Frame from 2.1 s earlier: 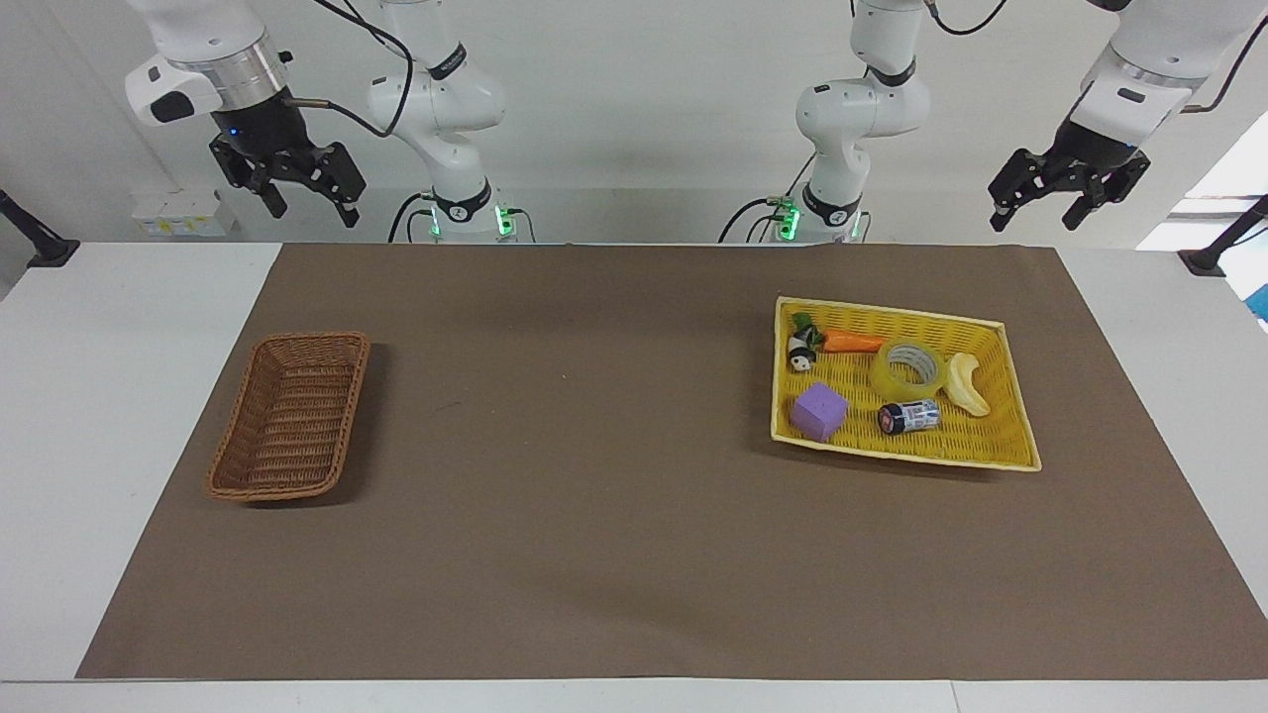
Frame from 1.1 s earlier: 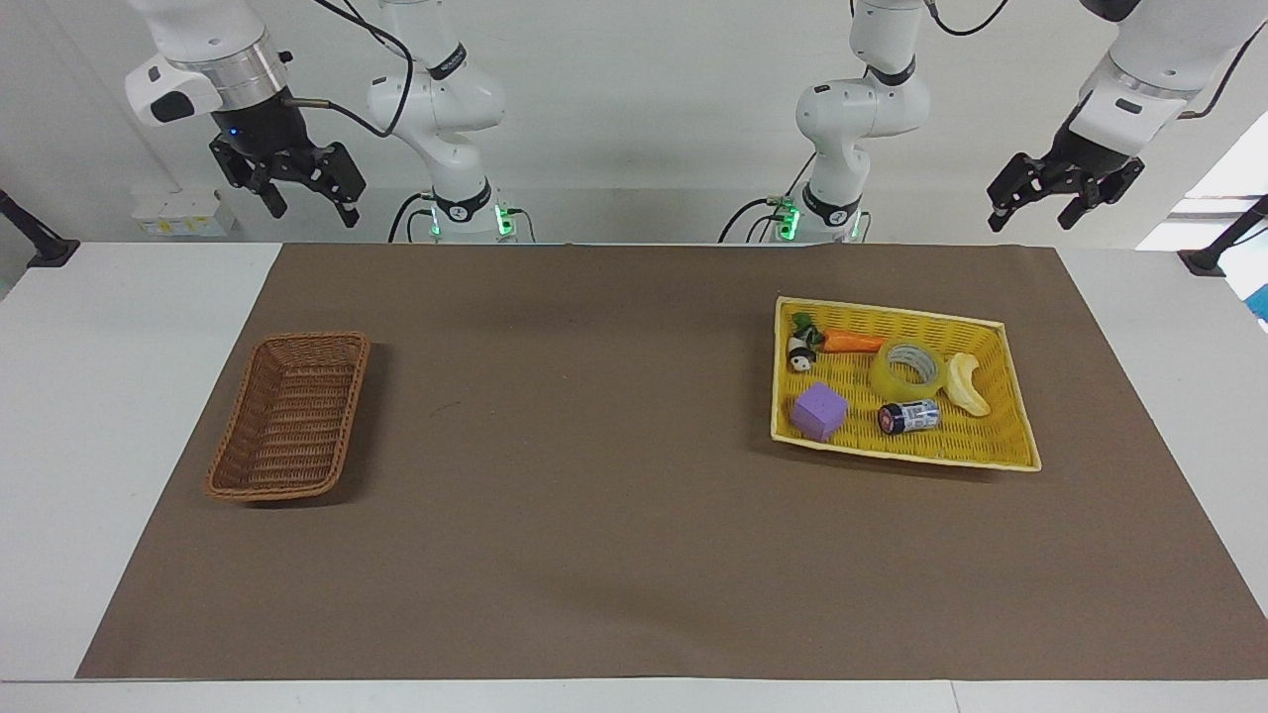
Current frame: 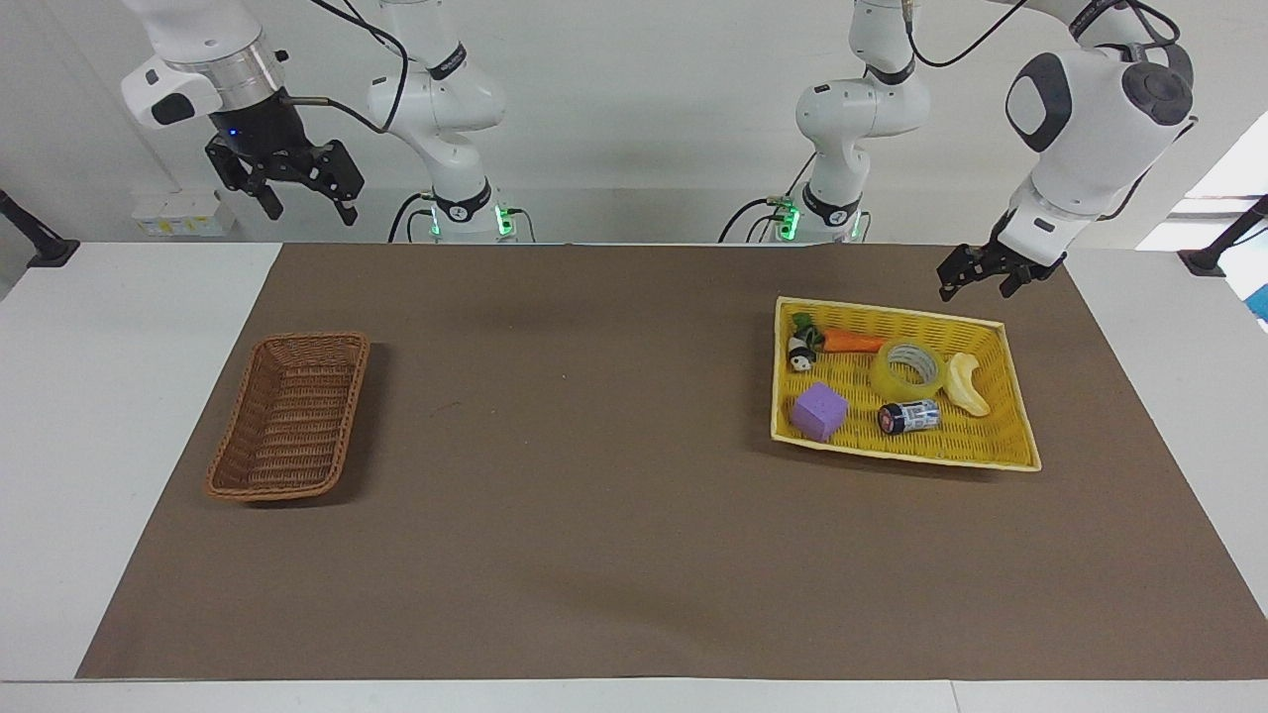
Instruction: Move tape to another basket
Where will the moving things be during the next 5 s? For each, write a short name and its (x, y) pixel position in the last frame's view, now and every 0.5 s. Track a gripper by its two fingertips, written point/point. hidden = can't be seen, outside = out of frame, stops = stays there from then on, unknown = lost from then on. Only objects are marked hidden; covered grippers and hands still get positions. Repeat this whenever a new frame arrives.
yellow tape roll: (907, 370) (907, 370) (906, 370) (910, 364) (931, 342) (940, 303) (852, 273) (754, 247) (739, 242) (731, 247) (714, 258)
robot's left gripper: (949, 297)/(1005, 293) (937, 331)/(981, 325) (914, 367)/(942, 362) (925, 370)/(936, 368) (955, 345)/(968, 344) (969, 306)/(983, 306) (874, 281)/(889, 283) (774, 261)/(788, 265) (759, 257)/(772, 262) (752, 259)/(765, 265) (733, 265)/(746, 271)
robot's right gripper: (279, 213)/(349, 218) (278, 215)/(349, 218) (278, 216)/(348, 219) (278, 215)/(348, 219) (295, 218)/(366, 218) (372, 255)/(440, 250) (539, 261)/(603, 249) (652, 280)/(709, 263) (651, 281)/(701, 260) (669, 269)/(717, 245) (677, 265)/(724, 237)

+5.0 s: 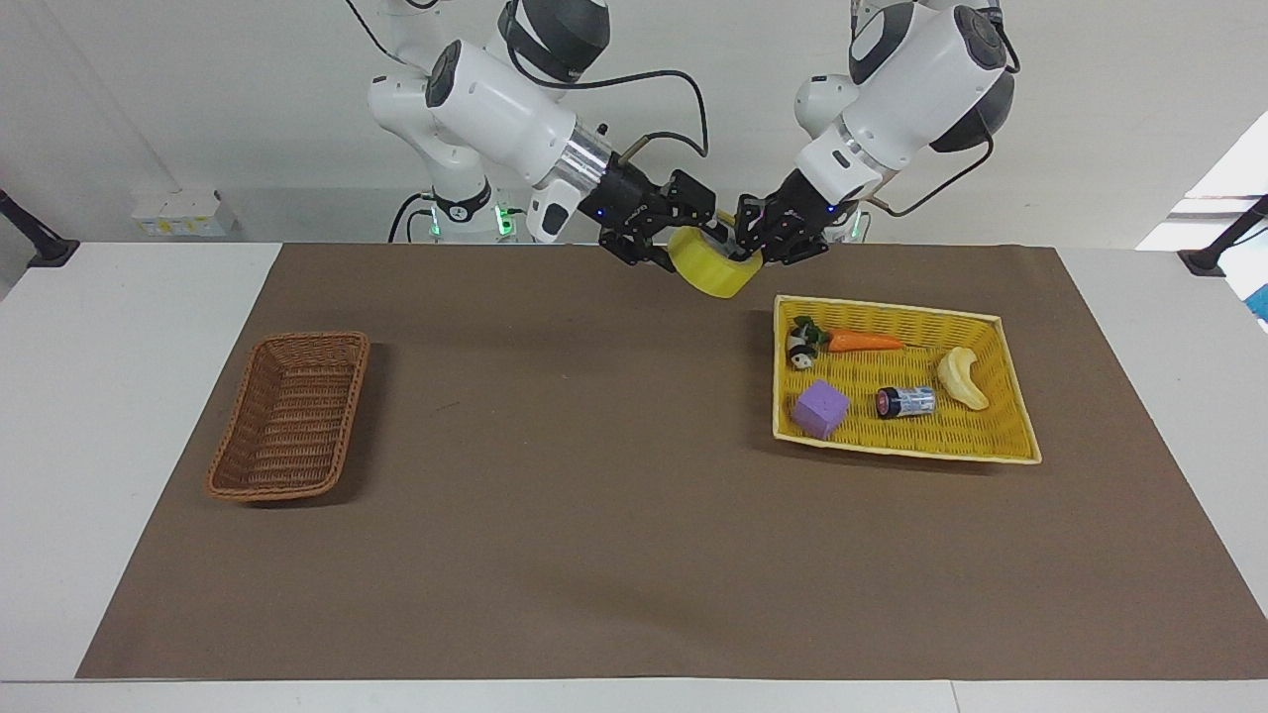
yellow tape roll: (715, 257) (692, 263) (658, 277) (564, 299) (415, 345) (315, 382) (274, 413) (274, 423) (290, 419) (301, 414) (301, 414)
robot's left gripper: (734, 266)/(747, 271) (722, 258)/(740, 267) (769, 264)/(813, 281) (842, 299)/(896, 301) (923, 287)/(986, 286) (935, 268)/(1001, 269) stops
robot's right gripper: (677, 264)/(724, 237) (695, 261)/(714, 250) (687, 264)/(687, 264) (601, 292)/(601, 292) (430, 341)/(430, 341) (304, 381)/(304, 381) (281, 417)/(281, 417) (285, 416)/(297, 412) (265, 415)/(327, 398) (255, 394)/(324, 381) (309, 372)/(380, 366)

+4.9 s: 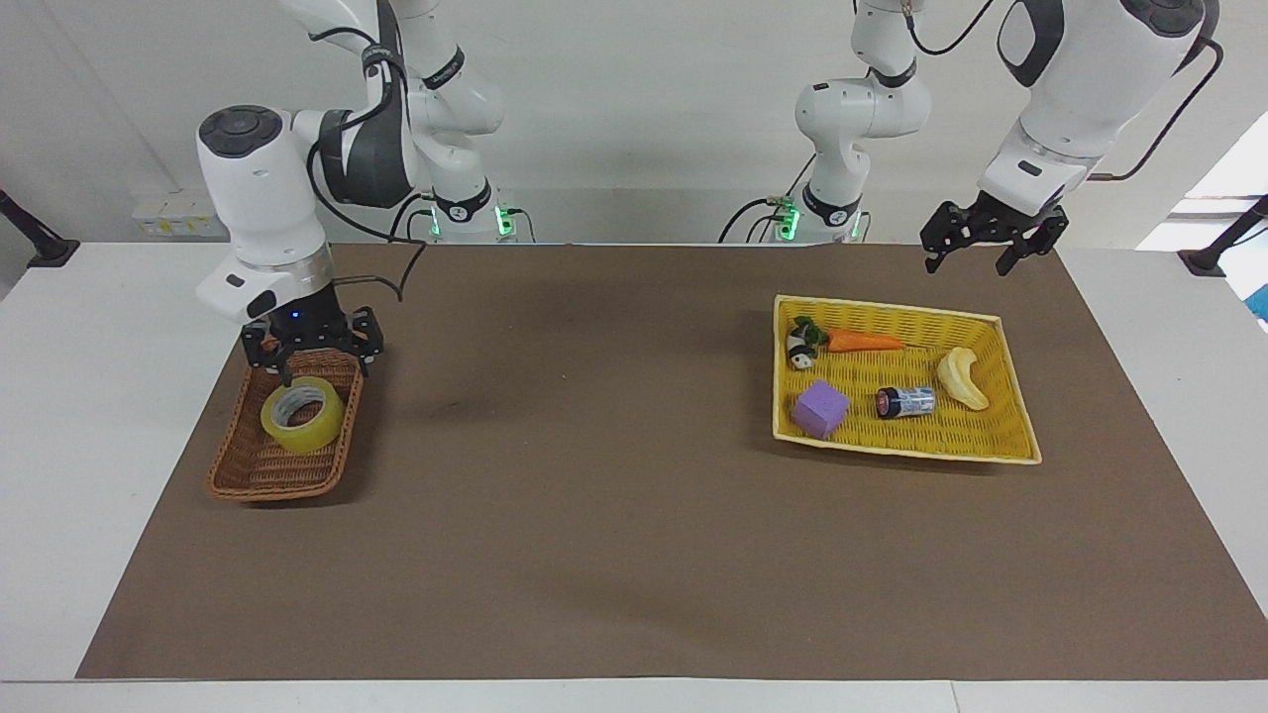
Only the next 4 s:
robot's right gripper: (291, 381)/(363, 373) (321, 302)/(390, 309) (273, 212)/(338, 222) (272, 207)/(334, 218) stops

